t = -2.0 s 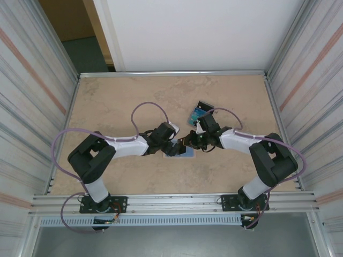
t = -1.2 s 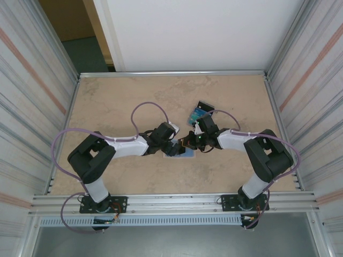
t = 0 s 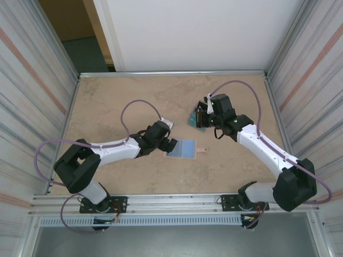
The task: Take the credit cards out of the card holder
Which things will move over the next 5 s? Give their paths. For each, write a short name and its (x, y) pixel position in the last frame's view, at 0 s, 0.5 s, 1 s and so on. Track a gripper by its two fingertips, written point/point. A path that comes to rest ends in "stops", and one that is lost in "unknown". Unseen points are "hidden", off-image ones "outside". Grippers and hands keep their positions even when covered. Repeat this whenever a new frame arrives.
black credit card: (199, 118) (203, 105) (206, 97) (206, 100) (206, 103) (206, 106) (206, 106) hidden (206, 107) stops
robot's left gripper: (157, 130)/(174, 139) (157, 130)/(174, 138) (154, 131)/(171, 138) (153, 130)/(170, 136) (152, 129)/(169, 136) (152, 129)/(169, 135) (151, 129)/(168, 135) (144, 129)/(162, 132) (129, 128)/(147, 127) (122, 133)/(139, 128) (123, 133)/(139, 128)
robot's right gripper: (200, 115)/(200, 115) (204, 104)/(204, 104) (208, 95)/(209, 95) (206, 96)/(206, 96) (207, 101)/(207, 100) (206, 104)/(206, 104) (206, 104)/(208, 102) (202, 102)/(208, 99) (181, 127)/(191, 125) (169, 148)/(177, 146) (167, 150)/(176, 148)

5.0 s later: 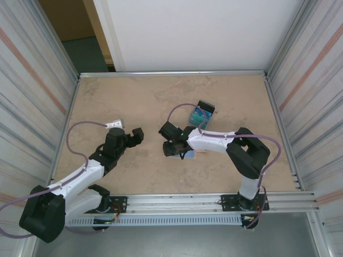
robot's left gripper: (123, 133)/(139, 128) (123, 134)/(140, 129) (124, 134)/(141, 130) (125, 133)/(141, 129) (127, 131)/(144, 128) (132, 128)/(149, 127) (135, 130)/(153, 131) (137, 130)/(154, 131) (147, 133)/(164, 139) (149, 139)/(166, 147) (150, 140)/(166, 147)
robot's right gripper: (167, 150)/(176, 148) (167, 150)/(176, 148) (170, 150)/(175, 149) (172, 151)/(173, 150) (167, 150)/(170, 149) (174, 150)/(178, 149) (182, 149)/(187, 148) (185, 144)/(190, 143) (186, 137)/(191, 138) (178, 142)/(181, 142) (175, 144)/(178, 145)

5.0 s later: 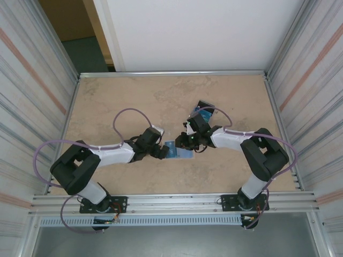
blue credit card: (170, 149) (170, 149) (170, 149) (171, 149) (171, 149) (171, 148) (174, 149) (176, 150) stops
robot's left gripper: (150, 140)/(166, 147) (150, 140)/(166, 147) (150, 139)/(166, 147) (149, 140)/(166, 147) (149, 139)/(165, 147) (149, 139)/(165, 146) (149, 139)/(166, 147) (153, 135)/(169, 143) (157, 135)/(172, 144) stops
robot's right gripper: (176, 144)/(178, 145) (176, 145)/(177, 146) (175, 146)/(177, 147) (174, 145)/(175, 145) (174, 144)/(174, 145) (177, 145)/(177, 145) (180, 146)/(180, 146) (181, 146)/(181, 146) (182, 147)/(182, 147) (184, 145)/(184, 145) (179, 142)/(181, 142)

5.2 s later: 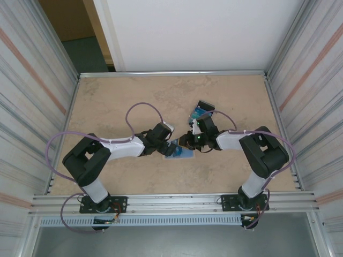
blue credit card: (177, 148) (180, 148) (182, 148) (186, 139) (195, 114) (198, 112) (201, 109) (202, 110) (202, 112) stops
robot's left gripper: (157, 135)/(173, 145) (157, 135)/(173, 145) (157, 135)/(172, 145) (157, 134)/(172, 143) (155, 126)/(172, 134) (147, 126)/(165, 132) (146, 126)/(164, 132) (145, 126)/(163, 131) (145, 126)/(163, 131) (142, 124)/(161, 128) (130, 126)/(148, 125)
robot's right gripper: (178, 143)/(179, 144) (178, 144)/(178, 144) (183, 144)/(183, 144) (187, 135)/(187, 135) (197, 111)/(197, 111) (202, 103)/(202, 103) (202, 105)/(202, 105) (203, 109)/(203, 109) (202, 110)/(204, 108) (201, 106)/(206, 103) (190, 122)/(198, 120)

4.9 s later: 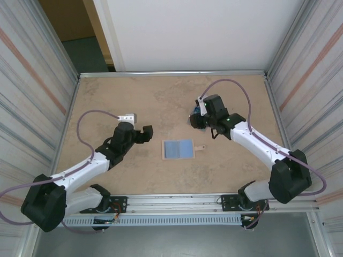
robot's left gripper: (131, 126)/(149, 125) (125, 128)/(142, 124) (122, 128)/(138, 123) (123, 130)/(139, 125) (123, 130)/(140, 125) (123, 130)/(140, 126) (123, 131)/(140, 126) (124, 131)/(141, 127) (128, 129)/(146, 127) (130, 127)/(148, 126) (136, 126)/(154, 127)
robot's right gripper: (193, 117)/(201, 115) (176, 140)/(186, 137) (169, 149)/(176, 147) (165, 151)/(172, 149) (164, 153)/(172, 151) (166, 153)/(174, 151) (168, 152)/(174, 151) (172, 150)/(174, 150) (172, 149)/(175, 149) (178, 147)/(182, 147) (182, 146)/(187, 146)

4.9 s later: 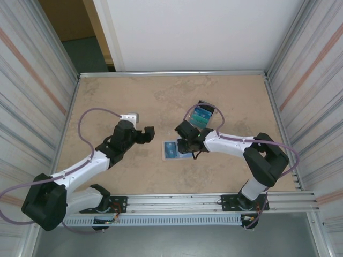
robot's left gripper: (134, 126)/(152, 126) (142, 128)/(160, 132) (149, 135)/(166, 141) (150, 138)/(167, 144) (149, 140)/(165, 147) stops
robot's right gripper: (181, 146)/(186, 145) (189, 144)/(194, 145) (194, 141)/(197, 142) (182, 145)/(185, 145) (177, 146)/(179, 146) (174, 145)/(176, 146) stops

